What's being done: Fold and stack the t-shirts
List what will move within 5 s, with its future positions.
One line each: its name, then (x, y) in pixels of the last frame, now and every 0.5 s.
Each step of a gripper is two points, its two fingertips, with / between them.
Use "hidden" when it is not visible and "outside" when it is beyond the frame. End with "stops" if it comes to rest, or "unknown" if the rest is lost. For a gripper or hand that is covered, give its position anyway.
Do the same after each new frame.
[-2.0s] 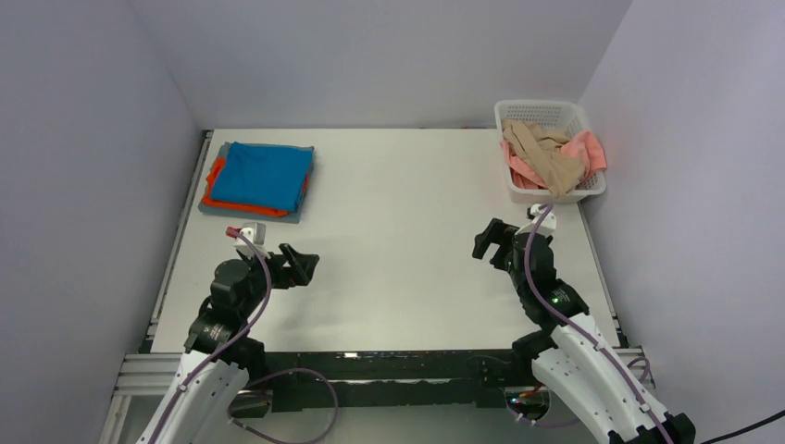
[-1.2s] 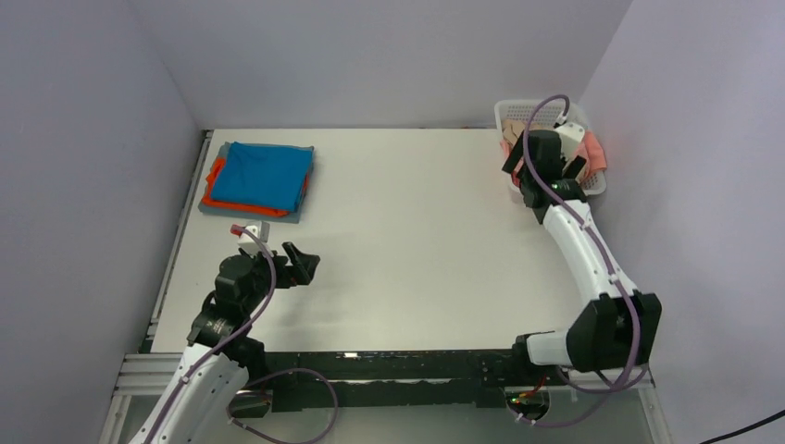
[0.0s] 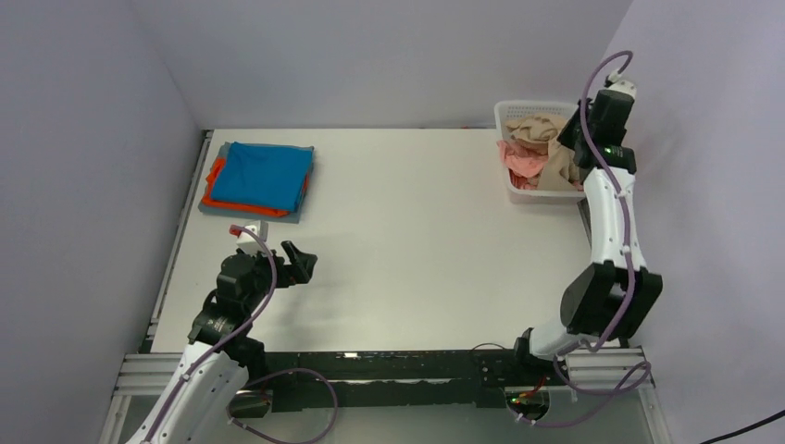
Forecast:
tan t-shirt: (551, 150) (541, 130) (472, 148) (389, 222) (416, 234) (416, 234) (416, 234) (415, 234) (406, 230) (381, 223) (359, 239)
pink t-shirt: (540, 164) (535, 189) stops
robot's left gripper: (285, 259)/(315, 256) (284, 257)/(314, 253) (282, 254)/(311, 248) (270, 255)/(299, 245) (290, 267)/(318, 257) (327, 272)/(353, 266) (345, 258)/(359, 256) (353, 251)/(353, 251) (336, 242)/(336, 242) (264, 181)/(264, 181) (171, 197)/(171, 197)
robot's right gripper: (565, 130)/(566, 131) (570, 76)/(570, 76) (486, 87)/(487, 87) (415, 169)/(416, 169) (434, 186)/(467, 196) (430, 238)/(465, 240) (451, 254)/(485, 264) (461, 247)/(487, 258) (470, 243)/(471, 243) (504, 187)/(504, 187) (535, 182)/(536, 182)

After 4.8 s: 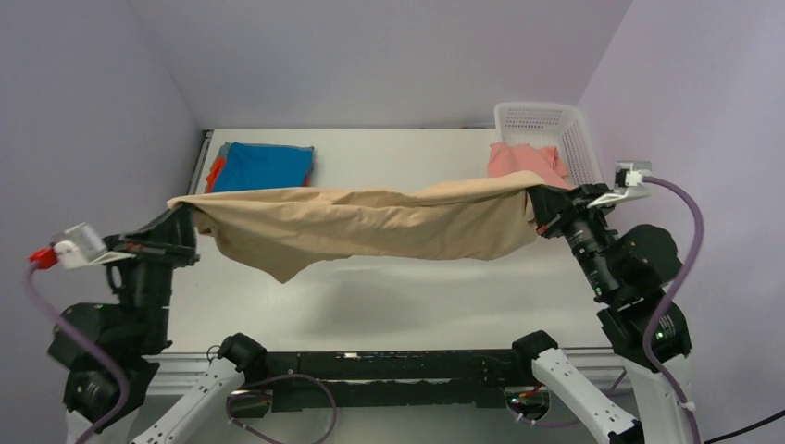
tan t-shirt: (361, 224) (363, 253) (378, 258) (381, 259) (381, 259) (381, 259) (381, 259) (381, 259) (381, 258) (369, 253) (356, 230)
robot's left gripper: (188, 197)/(188, 197) (240, 189)/(240, 189) (256, 209)/(290, 195) (261, 298)/(289, 275) (267, 323)/(293, 299) (281, 306)/(282, 305) (281, 299)/(281, 299) (278, 298)/(278, 298) (277, 298)/(277, 298) (272, 272)/(272, 272) (236, 187)/(236, 187)
robot's right gripper: (530, 181)/(531, 181) (500, 196)/(501, 196) (473, 193)/(509, 200) (474, 221)/(508, 233) (473, 225)/(507, 236) (475, 229)/(509, 241) (463, 289)/(497, 300) (473, 326)/(495, 336) (474, 326)/(483, 330) (470, 278)/(470, 278) (506, 184)/(507, 185)

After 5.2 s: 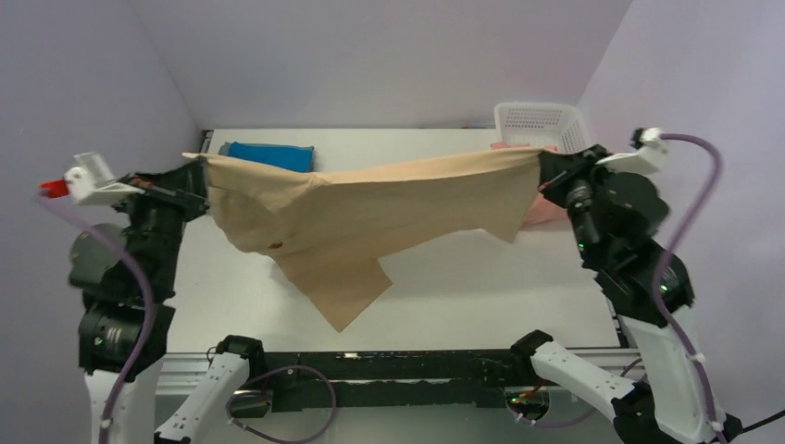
tan t-shirt: (352, 217) (355, 239) (371, 262) (394, 274) (396, 270) (397, 273) (398, 280) (400, 288) stops
robot's left gripper: (201, 154)/(201, 154) (60, 168)/(60, 168) (222, 76)/(222, 76) (315, 176)/(315, 176) (316, 162)/(316, 162) (311, 180)/(311, 180) (304, 223)/(304, 223) (305, 266)/(305, 266) (289, 293)/(321, 280) (313, 238)/(345, 228) (311, 240)/(339, 229)
robot's right gripper: (546, 153)/(547, 154) (615, 140)/(616, 140) (556, 137)/(557, 137) (496, 201)/(497, 201) (493, 191)/(493, 191) (504, 187)/(505, 187) (514, 197)/(514, 197) (518, 208)/(519, 208) (507, 230)/(543, 238) (474, 218)/(506, 228) (483, 227)/(513, 239)

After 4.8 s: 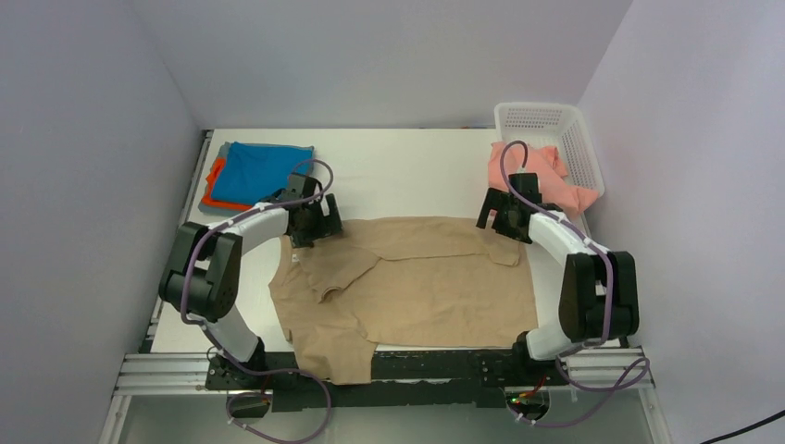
tan t-shirt: (400, 289) (399, 282) (400, 277) (398, 276) (397, 274) (398, 265) (398, 256) (399, 254) (400, 254) (407, 255) (407, 255)
robot's left gripper: (313, 243)/(342, 233) (310, 236)/(337, 225) (314, 227)/(341, 218) (312, 226)/(343, 222) (318, 255)/(347, 248) (320, 238)/(347, 228) (330, 224)/(357, 216) (306, 225)/(337, 218) (347, 230)/(376, 227) (354, 246)/(381, 244) (325, 261)/(358, 260)
robot's right gripper: (481, 225)/(513, 236) (489, 215)/(518, 229) (489, 213)/(518, 225) (478, 217)/(511, 227) (462, 233)/(493, 241) (471, 219)/(502, 229) (480, 219)/(510, 230) (487, 223)/(519, 237) (487, 236)/(518, 249) (487, 237)/(518, 250) (500, 235)/(532, 253)

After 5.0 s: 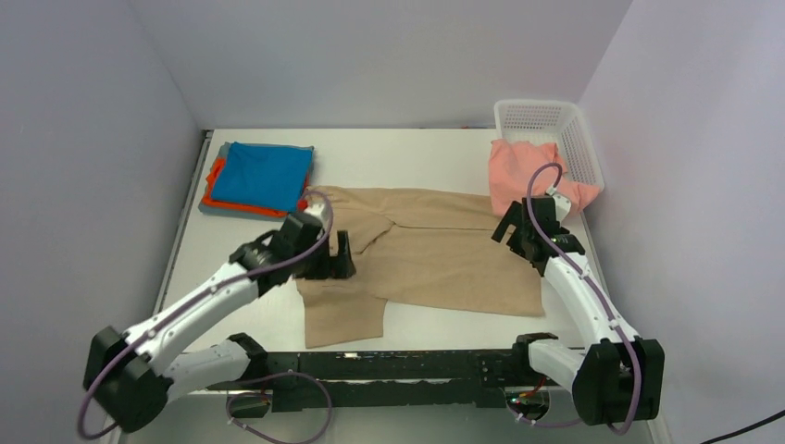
tan t-shirt: (407, 255) (407, 255) (407, 255) (407, 255) (407, 256) (403, 261) (402, 263) (407, 254) (403, 243) (406, 239) (406, 235)
robot's left gripper: (321, 271)/(355, 270) (304, 338)/(330, 336) (327, 331)/(327, 331) (327, 333)/(327, 333) (329, 333)/(329, 333) (328, 343)/(328, 343) (331, 350)/(331, 350) (342, 280)/(342, 280) (332, 234)/(332, 234) (328, 208)/(328, 208) (335, 193)/(335, 193)
robot's right gripper: (502, 235)/(534, 253) (504, 245)/(535, 265) (515, 254)/(542, 280) (503, 290)/(523, 322) (508, 297)/(518, 317) (512, 306)/(512, 306) (509, 312)/(509, 312) (506, 286)/(507, 286) (505, 261)/(506, 261) (507, 246)/(507, 247) (507, 244)/(508, 244)

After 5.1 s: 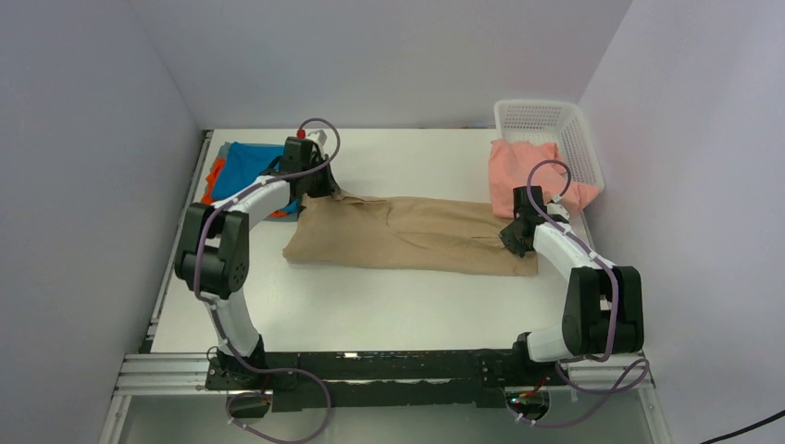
tan t-shirt: (406, 234) (406, 234) (406, 233) (409, 235) (420, 242) (413, 242) (412, 242) (405, 235) (390, 221) stops
robot's left gripper: (340, 190)/(340, 190) (330, 188)/(356, 183) (334, 191)/(364, 187) (351, 219)/(377, 208) (399, 167)/(416, 152) (404, 159)/(418, 144) (393, 138)/(415, 131) (311, 201)/(343, 195) (283, 223)/(316, 212) (326, 306)/(349, 300) (341, 310)/(351, 307)
robot's right gripper: (508, 244)/(509, 245) (511, 227)/(528, 249) (488, 216)/(517, 236) (455, 232)/(484, 244) (377, 318)/(405, 311) (368, 317)/(395, 305) (405, 298)/(438, 289) (384, 282)/(416, 272) (364, 263)/(396, 254) (404, 279)/(438, 281) (413, 308)/(438, 313)

